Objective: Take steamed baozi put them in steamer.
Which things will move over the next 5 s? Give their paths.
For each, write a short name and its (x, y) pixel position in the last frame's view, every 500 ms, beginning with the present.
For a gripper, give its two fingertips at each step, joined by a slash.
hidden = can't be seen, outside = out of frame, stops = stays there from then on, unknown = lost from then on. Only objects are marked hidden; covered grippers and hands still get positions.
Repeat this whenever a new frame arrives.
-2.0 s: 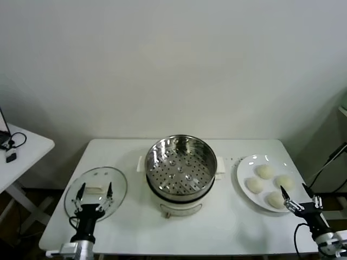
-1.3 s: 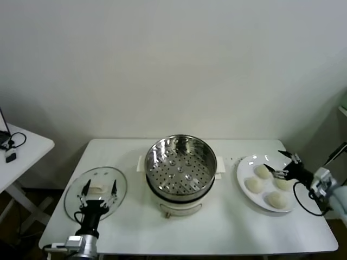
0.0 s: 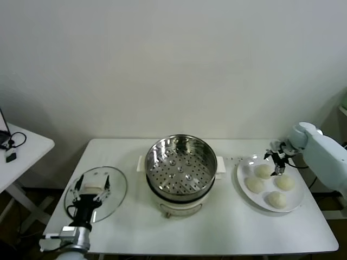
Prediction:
white baozi: (265, 171) (265, 171) (264, 171) (245, 159) (222, 144) (199, 129) (185, 145) (178, 154) stops
robot's left gripper: (82, 177)/(107, 177) (78, 178)/(103, 178) (76, 179)/(101, 178) (73, 180)/(98, 179) (72, 180)/(98, 180) (74, 180)/(99, 181) (70, 183)/(96, 183) (68, 185)/(94, 184) (67, 186)/(93, 186) (65, 186)/(91, 185) (72, 181)/(98, 181)
robot's right gripper: (263, 160)/(269, 177) (260, 164)/(266, 180) (261, 166)/(266, 179) (258, 154)/(263, 167) (231, 121)/(243, 132) (187, 132)/(203, 138) (169, 152)/(185, 154) (171, 155)/(187, 157) (170, 156)/(189, 159) (181, 143)/(201, 150) (226, 134)/(240, 151)

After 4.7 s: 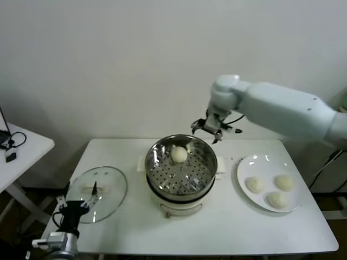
white baozi: (255, 185) (255, 185) (255, 185) (255, 185) (255, 185) (253, 175) (251, 165) (223, 138) (183, 142) (175, 155) (167, 168)
robot's left gripper: (68, 184)/(93, 183) (74, 179)/(99, 179) (72, 180)/(97, 180) (74, 182)/(98, 182) (74, 182)/(99, 182) (73, 182)/(98, 182) (73, 182)/(98, 182) (75, 180)/(100, 181) (77, 183)/(101, 184) (74, 186)/(99, 187) (76, 188)/(100, 188)
robot's right gripper: (198, 135)/(216, 146) (242, 144)/(253, 162) (251, 167)/(259, 185) (253, 176)/(259, 194) (252, 178)/(258, 196) (252, 179)/(257, 194) (248, 158)/(252, 174) (220, 130)/(222, 146) (182, 139)/(185, 155) (167, 161)/(171, 178) (164, 167)/(168, 183)

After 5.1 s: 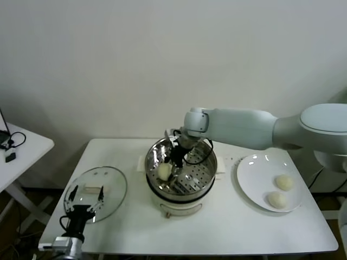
white baozi: (277, 200) (277, 200) (277, 200) (277, 200) (277, 200) (277, 200) (277, 200) (276, 199) (277, 197) (265, 171) (226, 156)
robot's left gripper: (76, 188)/(100, 188) (77, 188)/(101, 188) (76, 188)/(101, 189) (79, 185)/(103, 185) (81, 182)/(105, 182) (79, 184)/(103, 184) (76, 186)/(101, 187) (77, 187)/(101, 187) (75, 187)/(100, 187) stops
robot's right gripper: (164, 166)/(168, 183) (164, 165)/(168, 183) (170, 159)/(176, 178) (209, 146)/(219, 166) (250, 158)/(260, 179) (267, 178)/(276, 198) (271, 189)/(280, 208) (271, 191)/(281, 210) (271, 191)/(279, 207) (258, 167)/(269, 182) (218, 135)/(236, 143)

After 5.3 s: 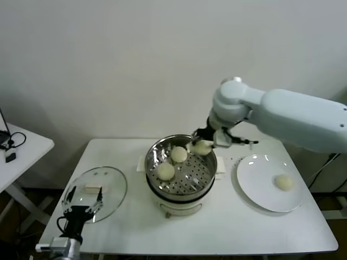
white baozi: (203, 147) (188, 173) (187, 184) stops
robot's left gripper: (75, 189)/(99, 189) (75, 189)/(100, 189) (78, 188)/(102, 189) (78, 189)/(103, 189) (79, 189)/(103, 189) (80, 187)/(104, 188) (80, 182)/(105, 183) (80, 181)/(105, 183) (77, 183)/(102, 184) (75, 186)/(100, 187) (74, 187)/(99, 188)
robot's right gripper: (194, 147)/(213, 151) (179, 174)/(198, 174) (178, 187)/(196, 185) (179, 191)/(197, 187) (178, 189)/(200, 184) (183, 164)/(205, 166) (232, 137)/(249, 154) (278, 149)/(290, 168) (289, 163)/(298, 182) (283, 170)/(290, 188) (280, 174)/(287, 192)

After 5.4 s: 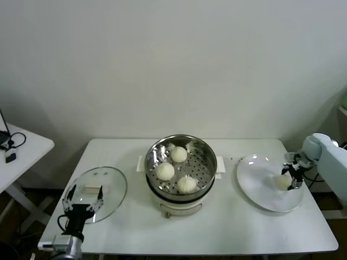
white baozi: (284, 182) (281, 173) (256, 146) (219, 140) (199, 153) (201, 161) (200, 164) (200, 165) stops
robot's left gripper: (74, 187)/(99, 187) (75, 186)/(100, 186) (80, 182)/(106, 183) (83, 178)/(109, 179) (78, 181)/(104, 181) (79, 180)/(104, 181) (81, 179)/(107, 180) (82, 178)/(107, 179) (82, 177)/(108, 178) (84, 176)/(109, 176) (88, 173)/(113, 174)
robot's right gripper: (281, 176)/(287, 191) (282, 171)/(287, 186) (257, 139)/(260, 154) (219, 133)/(222, 148) (199, 147)/(202, 162) (199, 156)/(202, 170) (198, 159)/(201, 173) (198, 160)/(202, 176) (195, 152)/(198, 169) (196, 138)/(198, 157) (209, 123)/(205, 142)

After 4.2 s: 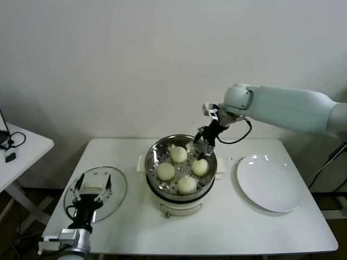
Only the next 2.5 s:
robot's left gripper: (82, 176)/(108, 177) (85, 174)/(110, 175) (90, 174)/(115, 174) (92, 175)/(117, 175) (91, 176)/(116, 177) (90, 177)/(115, 178)
robot's right gripper: (194, 146)/(197, 164) (199, 132)/(199, 151) (219, 119)/(212, 137) (235, 116)/(220, 131) (261, 143)/(241, 151) (266, 176)/(245, 180)

